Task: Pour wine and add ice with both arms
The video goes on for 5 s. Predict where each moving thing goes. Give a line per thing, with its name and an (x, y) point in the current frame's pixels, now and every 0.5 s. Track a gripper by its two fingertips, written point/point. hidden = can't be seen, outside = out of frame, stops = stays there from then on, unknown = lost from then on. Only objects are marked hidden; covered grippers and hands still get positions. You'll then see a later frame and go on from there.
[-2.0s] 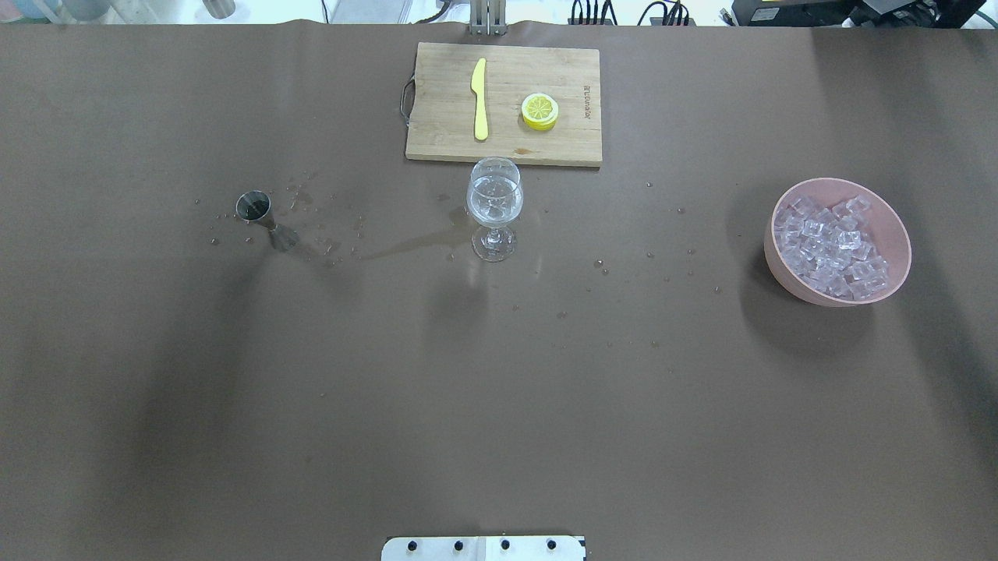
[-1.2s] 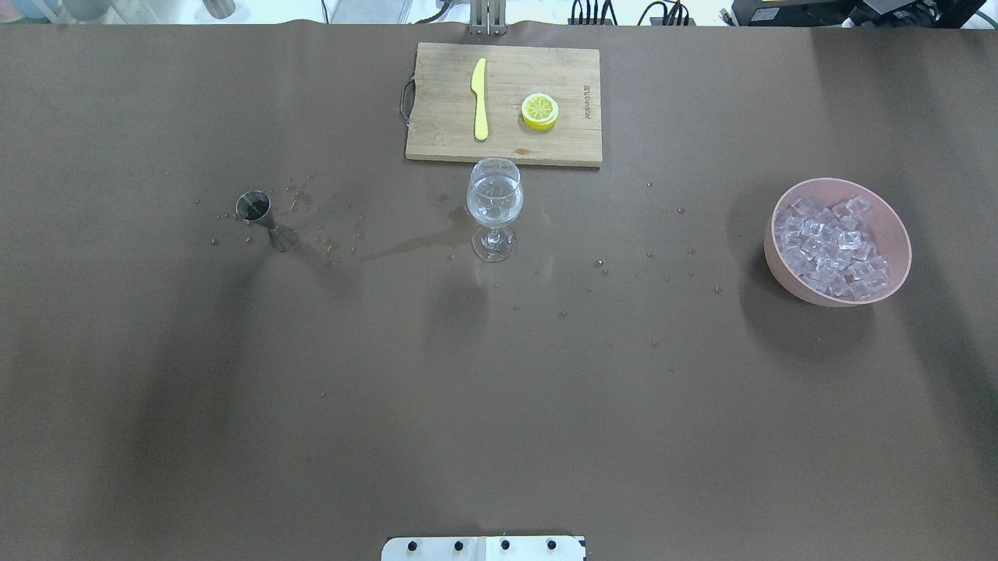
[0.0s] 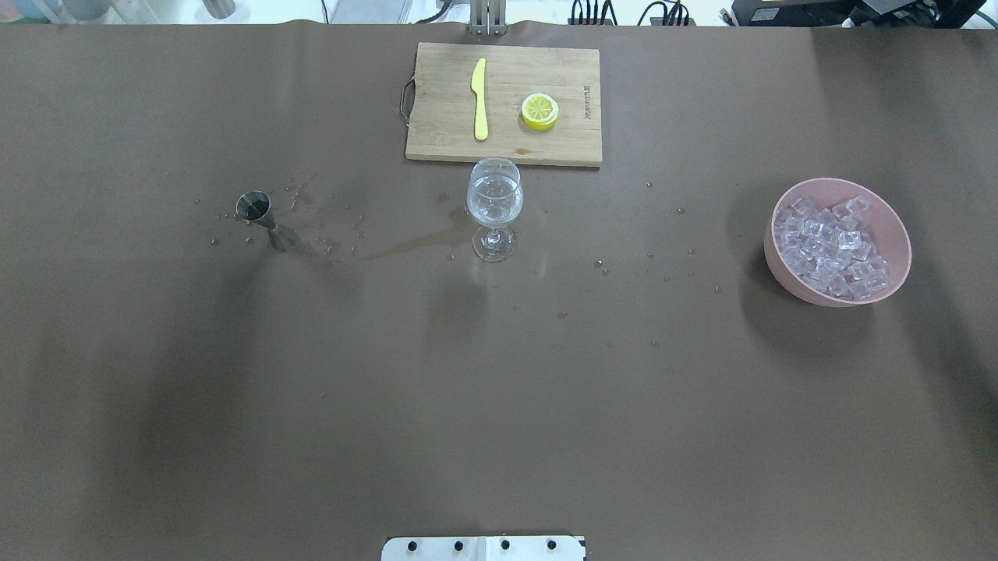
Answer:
robot's left gripper: outside outside outside outside outside outside outside/(25, 71) (99, 102)/(166, 91) (168, 165)/(242, 163) (219, 218)/(290, 211) (231, 244)/(297, 230)

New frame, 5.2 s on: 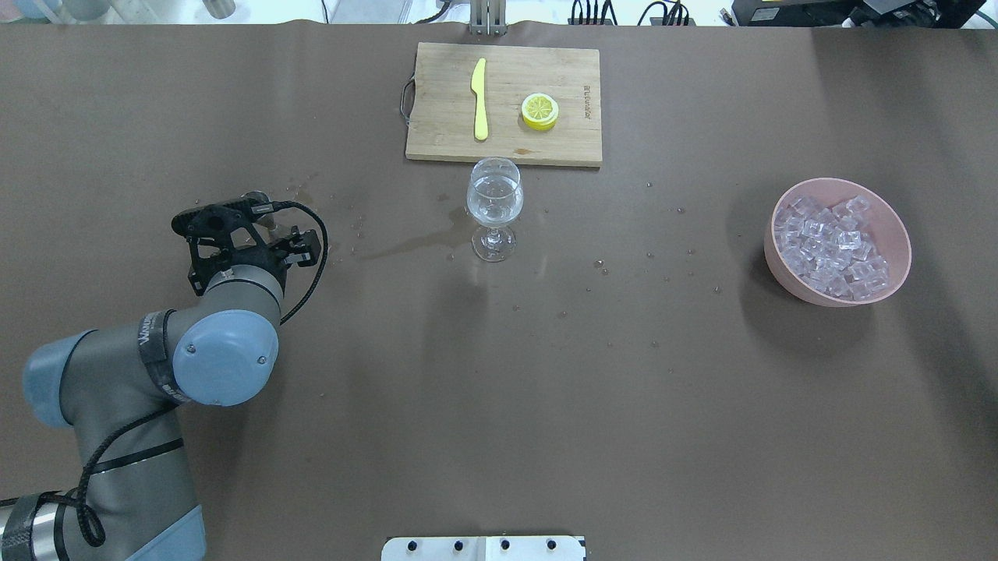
steel jigger: (267, 220) (267, 220) (267, 220) (267, 220) (267, 220) (267, 220) (267, 220) (267, 220) (269, 217) (271, 201) (308, 170)
robot's left gripper: (230, 248)/(294, 232) (234, 258)/(294, 241) (248, 252)/(306, 235) (248, 236)/(306, 220) (243, 240)/(299, 222) (235, 237)/(290, 217) (233, 228)/(284, 209) (242, 222)/(276, 209) (261, 218)/(284, 208) (269, 196)/(282, 191) (304, 154)/(319, 151)

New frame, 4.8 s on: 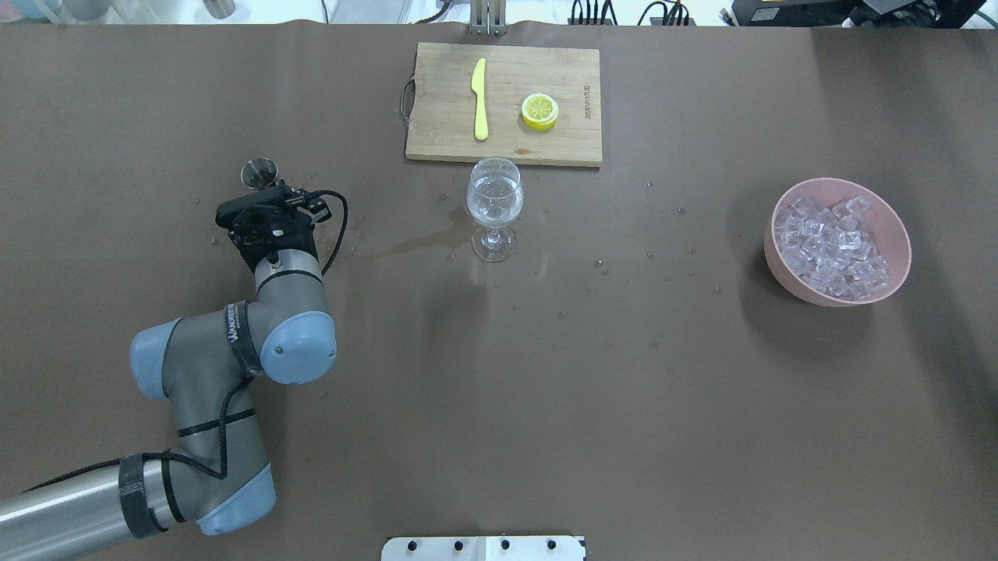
steel jigger: (271, 189) (349, 150) (406, 148) hidden hidden hidden hidden hidden hidden hidden hidden
robot's left gripper: (275, 173)/(289, 170) (351, 147)/(367, 145) (407, 166)/(423, 170) (443, 196)/(457, 203) (452, 196)/(466, 205) (442, 200)/(456, 209) (439, 188)/(452, 199) (431, 185)/(443, 196) (416, 178)/(427, 191) (413, 171)/(422, 185) (414, 160)/(422, 175)

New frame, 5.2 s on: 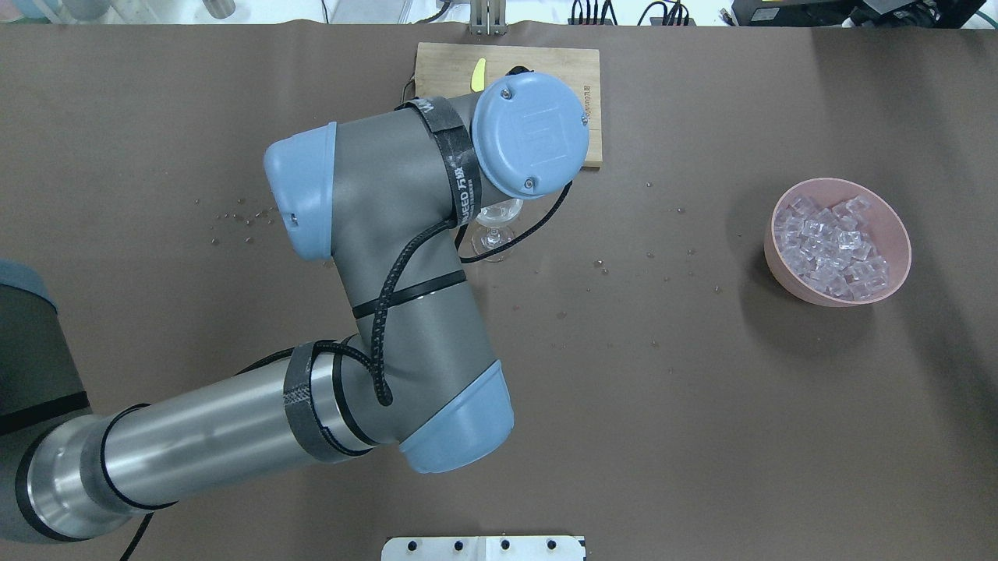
steel jigger: hidden hidden hidden hidden hidden hidden hidden (142, 145) (161, 192) (183, 240) (211, 255)
robot's left gripper: (414, 154)/(422, 169) (407, 142)/(414, 158) (402, 135)/(407, 152) (407, 131)/(413, 148) (369, 131)/(380, 146) (282, 111)/(297, 123) (224, 134)/(240, 142) (151, 154)/(168, 156) (185, 204)/(200, 203) (192, 237)/(206, 236) (220, 240)/(234, 238)
robot's right gripper: outside outside outside outside outside outside outside outside (991, 171)/outside stops

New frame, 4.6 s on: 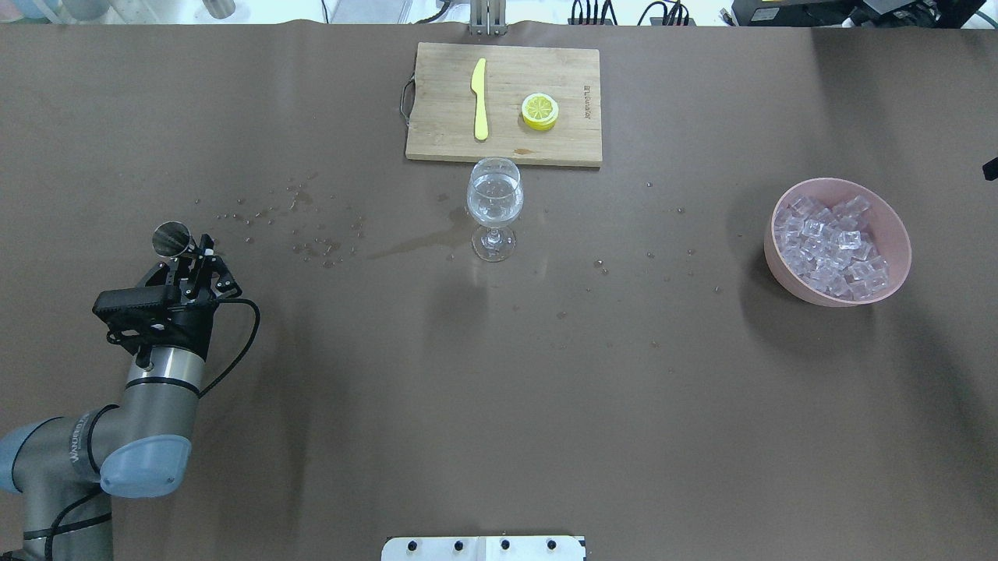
steel jigger: (189, 252) (219, 255) (225, 258) (229, 260) (234, 263) (238, 268) (240, 277) stops
robot's left gripper: (194, 238)/(208, 236) (224, 241)/(238, 240) (228, 249)/(242, 249) (231, 248)/(245, 248) (238, 251)/(252, 250) (230, 254)/(258, 252) (218, 259)/(263, 256) (210, 262)/(271, 260) (209, 270)/(269, 269) (215, 295)/(275, 296) (188, 323)/(250, 327)

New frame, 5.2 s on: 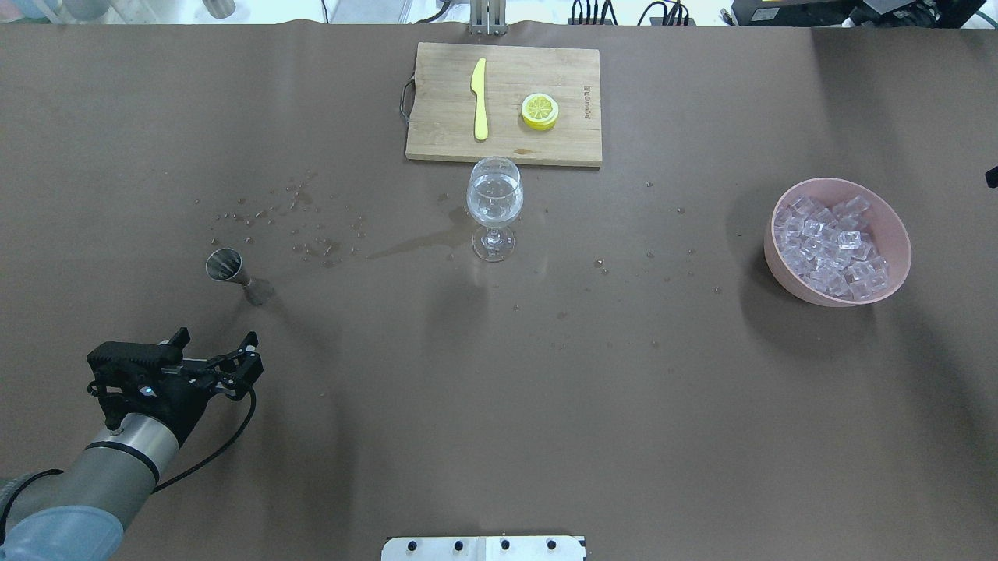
robot's left gripper: (189, 329)/(253, 334) (168, 338)/(243, 345) (165, 236)/(244, 256) (70, 109)/(149, 143) outside/(13, 70) outside outside outside outside outside outside
robot's right gripper: (990, 181)/outside (982, 180)/outside (952, 183)/outside (912, 189)/(972, 188) (855, 208)/(914, 194) (844, 218)/(903, 203) (834, 214)/(891, 200) (820, 232)/(872, 217) (823, 237)/(868, 225) (828, 241)/(872, 230) (840, 241)/(856, 236)

